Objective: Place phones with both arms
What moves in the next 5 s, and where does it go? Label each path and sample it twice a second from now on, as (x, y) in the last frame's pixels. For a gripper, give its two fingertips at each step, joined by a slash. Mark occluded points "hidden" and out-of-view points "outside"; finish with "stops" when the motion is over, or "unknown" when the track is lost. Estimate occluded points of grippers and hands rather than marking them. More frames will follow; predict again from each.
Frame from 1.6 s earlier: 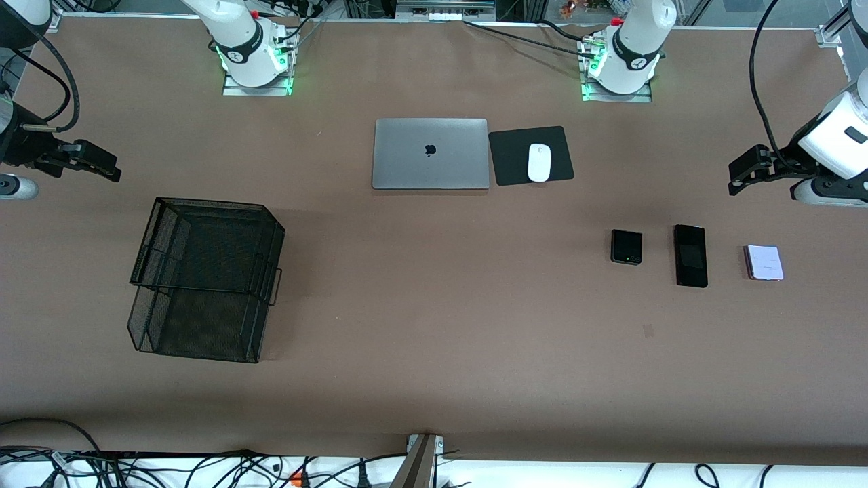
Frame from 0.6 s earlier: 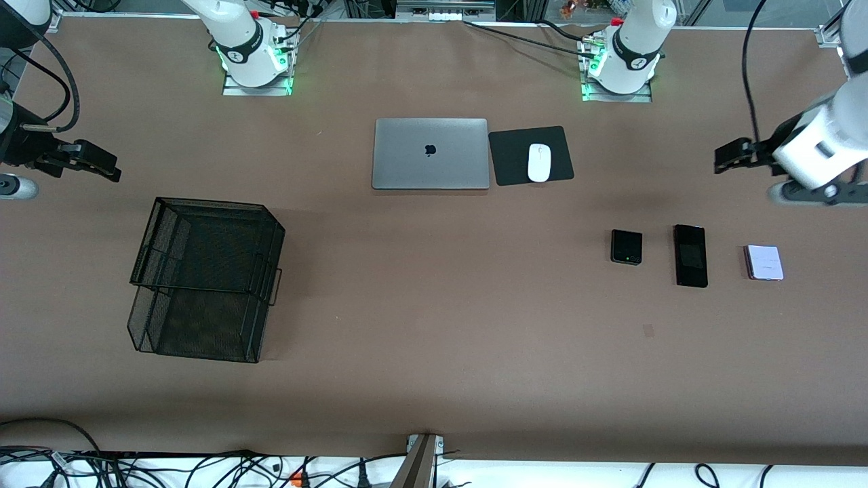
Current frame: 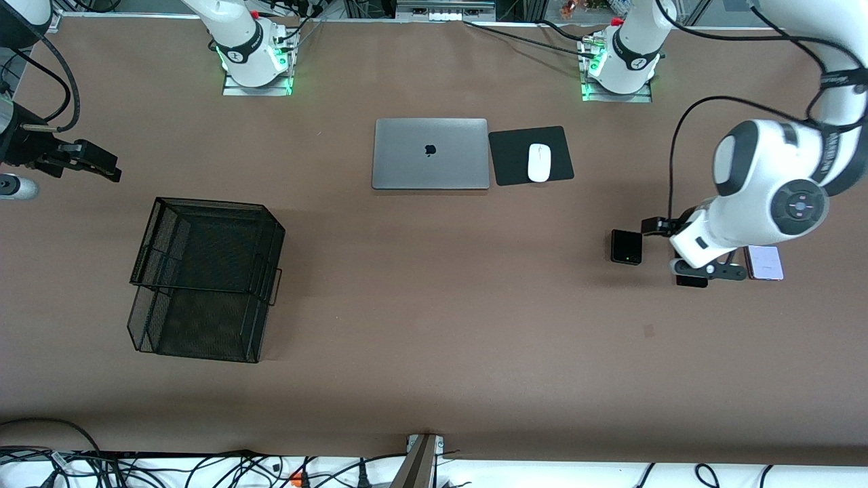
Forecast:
small black folded phone: (627, 247) (627, 247) (627, 247) (623, 246) (615, 244) hidden (426, 240) stops
robot's left gripper: (646, 232)/(687, 236) (616, 244)/(653, 250) (607, 248)/(641, 253) (611, 249)/(639, 254) (605, 245)/(636, 250) (479, 237)/(508, 246) (412, 240)/(440, 245) (446, 249)/(483, 250) (604, 272)/(645, 270) (680, 274)/(719, 275) (668, 276)/(704, 279)
robot's right gripper: (63, 173)/(116, 178) (63, 173)/(116, 178) (63, 173)/(116, 178) (63, 173)/(117, 178) (63, 173)/(117, 178) (64, 173)/(117, 178) (67, 174)/(120, 178) (107, 188)/(159, 190) (272, 195)/(317, 205) (417, 201)/(455, 215) (417, 222)/(450, 235)

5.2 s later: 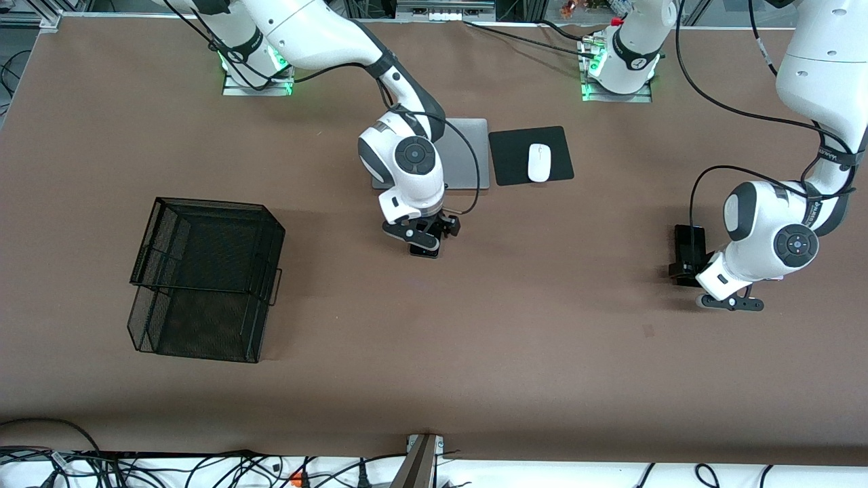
small black folded phone: (426, 240) (426, 240) (426, 240) (425, 243) (395, 241) (281, 236) (189, 246) (176, 253) stops
long black smartphone: (690, 256) (690, 256) (690, 256) (690, 249) (668, 249) (575, 244) (461, 245) (427, 246) stops
robot's left gripper: (673, 275)/(710, 278) (674, 271)/(710, 273) (672, 265)/(707, 267) (675, 258)/(704, 260) (663, 257)/(693, 260) (561, 250)/(591, 255) (438, 259)/(466, 259) (407, 254)/(440, 253) (492, 250)/(529, 244) (615, 252)/(657, 253) (715, 266)/(755, 266)
robot's right gripper: (413, 223)/(445, 236) (406, 224)/(438, 234) (411, 229)/(444, 239) (413, 235)/(441, 242) (395, 232)/(426, 241) (263, 230)/(299, 235) (159, 240)/(193, 241) (150, 249)/(190, 251) (148, 243)/(194, 244) (299, 228)/(344, 226) (397, 224)/(436, 218)

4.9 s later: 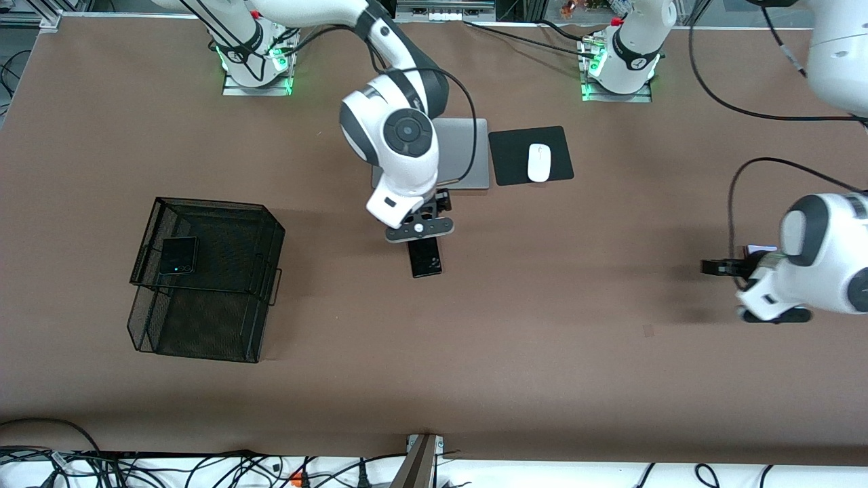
long black smartphone: (423, 245) (423, 245) (423, 245) (424, 245) (412, 240) (337, 231) (231, 225) (229, 233) (226, 239) stops
lavender folded phone: (764, 263) (764, 263) (764, 263) (763, 263) (757, 261) (717, 260) (611, 259) (508, 252) (430, 247) stops
robot's left gripper: (704, 263)/(744, 263) (760, 273)/(799, 277) (754, 268)/(790, 270) (748, 264)/(782, 266) (740, 260)/(769, 263) (711, 259)/(742, 268) (579, 254)/(608, 262) (450, 255)/(478, 257) (414, 248)/(442, 248) (431, 261)/(465, 258) (518, 259)/(558, 261)
robot's right gripper: (392, 222)/(432, 216) (403, 239)/(438, 233) (404, 244)/(437, 237) (408, 246)/(435, 241) (408, 235)/(438, 230) (317, 223)/(353, 224) (201, 222)/(236, 226) (213, 231)/(245, 236) (202, 232)/(242, 237) (179, 223)/(225, 226) (268, 217)/(312, 223)

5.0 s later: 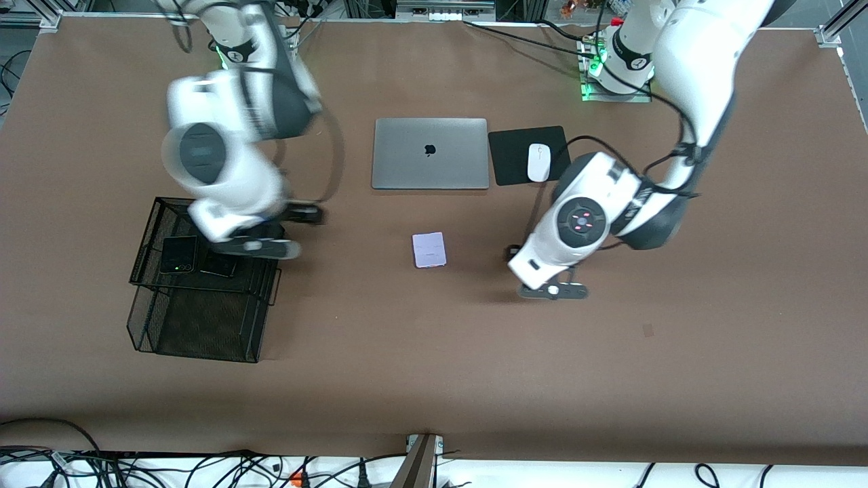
lavender folded phone: (429, 249) (429, 249) (429, 249) (429, 249) (429, 249) (430, 248) (393, 251) (292, 280) (176, 323) (185, 322) (196, 320)
robot's left gripper: (517, 259)/(557, 261) (639, 257)/(686, 267) (714, 236)/(765, 247) (736, 194)/(795, 202) (725, 188)/(782, 194) stops
robot's right gripper: (266, 217)/(310, 223) (383, 214)/(423, 218) (408, 225)/(446, 222) (412, 242)/(447, 236) (411, 248)/(445, 242) (414, 250)/(444, 245) (388, 240)/(423, 236) (253, 280)/(292, 279) (157, 317)/(196, 313) (166, 318)/(201, 315) (173, 316)/(211, 314)

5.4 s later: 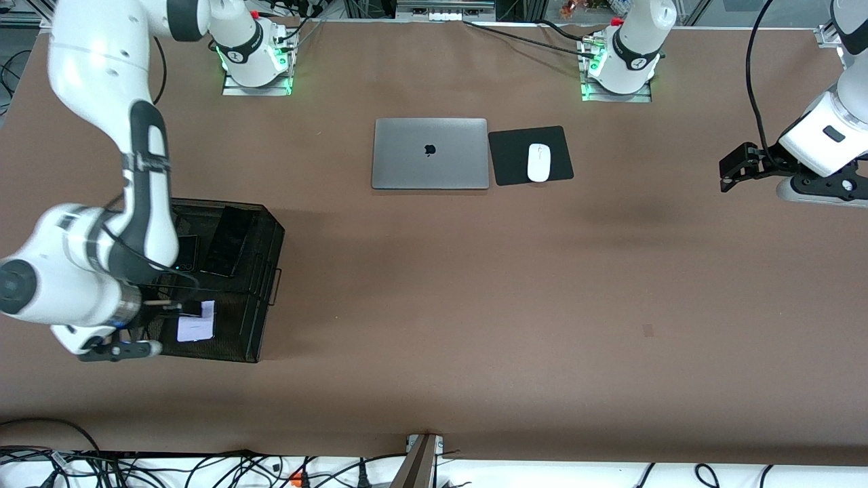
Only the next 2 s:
robot's right gripper: (157, 315)/(197, 313) (106, 275)/(153, 272) (96, 229)/(149, 226) (61, 183)/(115, 182) (50, 176)/(106, 176)

